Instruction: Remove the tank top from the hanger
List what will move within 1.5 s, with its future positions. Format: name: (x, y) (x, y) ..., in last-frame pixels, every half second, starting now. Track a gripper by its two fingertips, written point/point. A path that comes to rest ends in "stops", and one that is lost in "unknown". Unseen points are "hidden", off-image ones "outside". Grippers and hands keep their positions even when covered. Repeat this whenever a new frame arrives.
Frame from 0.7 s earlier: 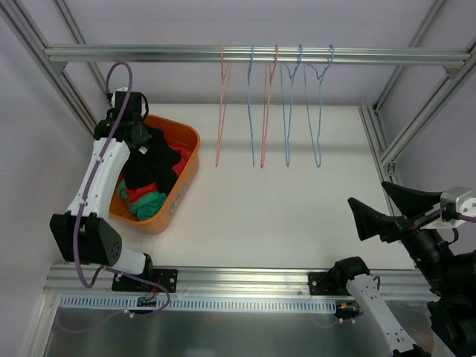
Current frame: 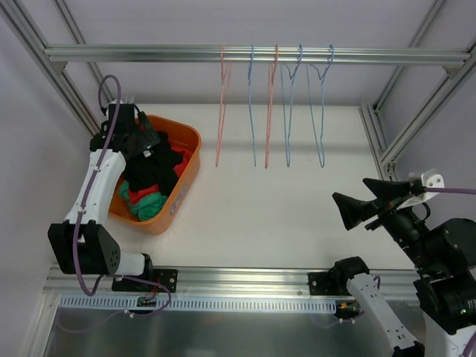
robot's left gripper: (131, 153)/(154, 140) (102, 154)/(136, 149) (109, 213)/(142, 213) (114, 216)/(146, 217)
robot's right gripper: (335, 192)/(365, 178) (354, 189)/(389, 186) (372, 219)/(409, 218) (370, 218)/(407, 218)

